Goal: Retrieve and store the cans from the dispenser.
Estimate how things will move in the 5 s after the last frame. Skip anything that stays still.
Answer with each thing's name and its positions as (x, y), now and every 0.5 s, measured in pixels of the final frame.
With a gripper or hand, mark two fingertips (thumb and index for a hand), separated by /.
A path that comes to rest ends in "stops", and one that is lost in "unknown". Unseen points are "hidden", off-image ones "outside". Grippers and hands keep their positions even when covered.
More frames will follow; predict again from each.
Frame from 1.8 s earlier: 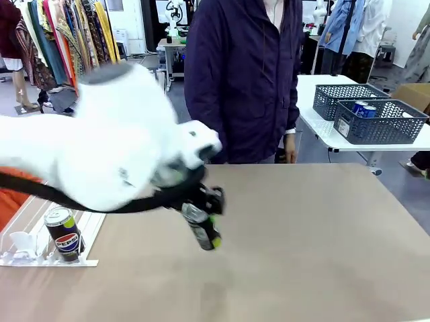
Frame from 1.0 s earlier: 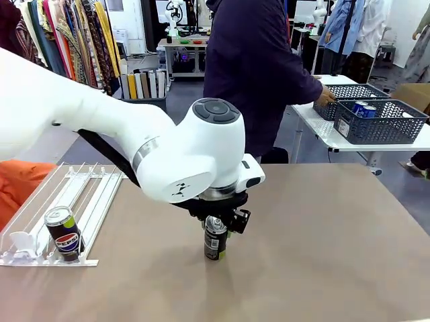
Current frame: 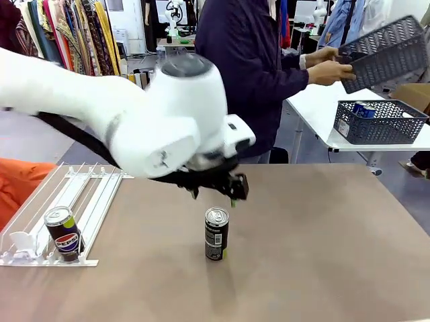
black Pepsi can: (216, 234) (216, 234) (216, 234) (216, 234) (216, 234) (216, 234) (219, 232) (235, 220) (251, 208) (329, 180) (346, 176)
dark gray plastic basket: (383, 54) (347, 156) (350, 196) (353, 201) stops
hand on the left: (351, 68)/(355, 76) (300, 125)/(299, 144) (297, 152)/(294, 175) (257, 154)/(251, 163) (217, 165)/(213, 171) (218, 163)/(214, 169) (233, 160)/(227, 166) (244, 173)/(236, 182) (256, 186)/(245, 199) (335, 164)/(340, 173) (352, 156)/(351, 169)
hand on the right: (332, 56)/(339, 54) (333, 122)/(347, 120) (347, 155)/(356, 150) (312, 153)/(318, 155) (292, 162)/(297, 166) (291, 162)/(295, 166) (286, 163)/(291, 168) (282, 163)/(287, 168) (278, 164)/(283, 168) (282, 163)/(287, 166) (288, 161)/(292, 164)
robot's left gripper: (232, 202)/(197, 194) (135, 161)/(101, 165) (25, 147)/(17, 173) outside outside outside (37, 174)/(5, 185) (62, 190)/(21, 193) (61, 189)/(20, 192) (76, 214)/(37, 219) (79, 222)/(42, 228)

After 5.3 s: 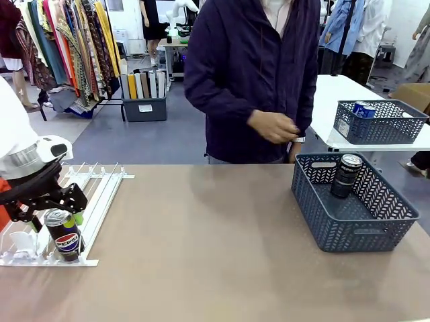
black Pepsi can: (64, 234) (64, 234) (64, 232) (49, 191) (46, 180) (91, 184) (182, 213) (222, 233) (220, 234) (218, 235) (256, 202)
hand on the left: (298, 131)/(296, 138) (213, 164)/(208, 170) (212, 164)/(207, 170) (211, 164)/(206, 171) (201, 165)/(196, 171) (185, 165)/(180, 172) outside outside outside (191, 164)/(187, 170) (243, 153)/(239, 164)
hand on the right: (290, 162)/(294, 166) (284, 162)/(289, 168) (288, 162)/(293, 167) (287, 162)/(292, 167) (279, 162)/(284, 168) (260, 164)/(266, 169) (256, 164)/(261, 169) (261, 164)/(267, 169) (264, 164)/(270, 169) (267, 164)/(273, 170) outside
robot's left gripper: (79, 223)/(41, 229) (75, 226)/(48, 230) (74, 225)/(49, 227) (61, 177)/(32, 175) (58, 176)/(29, 174) (85, 176)/(59, 175) (214, 209)/(190, 205) (235, 237)/(212, 230) (231, 235)/(209, 228) (236, 206)/(201, 198) (148, 146)/(112, 151)

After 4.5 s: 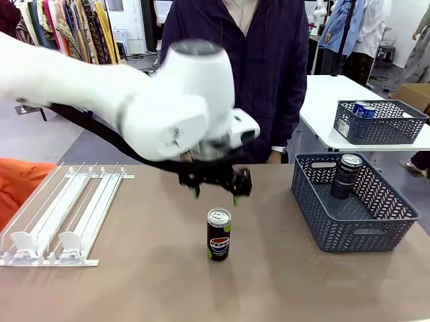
black Pepsi can: (346, 176) (346, 176) (346, 176) (346, 176) (346, 176) (346, 176) (346, 176) (346, 176) (337, 170) (327, 127) (332, 85)
black Pepsi can: (218, 235) (256, 202) (294, 168) (314, 171) (320, 175) (320, 175) (320, 175) (320, 175) (314, 170) (312, 129) (324, 83)
dark gray plastic basket: (353, 201) (353, 201) (353, 201) (353, 201) (353, 201) (353, 201) (353, 201) (353, 201) (343, 193) (338, 141) (350, 89)
hand on the left: (191, 164)/(187, 170) (243, 153)/(239, 164) (294, 142)/(291, 158) (320, 157)/(323, 170) (281, 145)/(278, 154) (228, 151)/(222, 158) (228, 159)/(224, 165) (257, 154)/(254, 163) (292, 152)/(292, 175) (298, 119)/(302, 133) (325, 82)/(331, 90)
hand on the right: (267, 164)/(273, 170) outside outside (277, 162)/(282, 165) (282, 162)/(287, 166) (289, 162)/(294, 166) (304, 157)/(309, 161) (327, 150)/(332, 153) (340, 148)/(347, 147) (315, 109)/(322, 107) (311, 74)/(317, 70)
robot's left gripper: (236, 206)/(201, 198) (148, 146)/(112, 151) (14, 137)/(15, 162) (6, 138)/(12, 166) (3, 137)/(8, 165) stops

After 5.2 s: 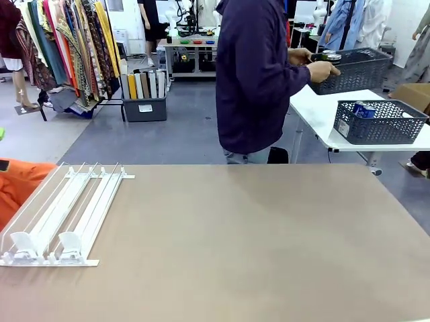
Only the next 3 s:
black Pepsi can: (331, 70) (327, 103) (331, 103) (334, 103) stops
black Pepsi can: (326, 66) (322, 99) (325, 99) (329, 99) stops
dark gray plastic basket: (350, 70) (341, 103) (344, 103) (347, 103) stops
hand on the left: (334, 68)/(339, 74) (330, 99)/(335, 105) (270, 124)/(271, 130) (210, 149)/(208, 156) (179, 165)/(175, 172) (175, 171)/(171, 178) (179, 171)/(175, 178)
hand on the right: (308, 62)/(314, 58) outside outside outside (259, 164)/(265, 170) stops

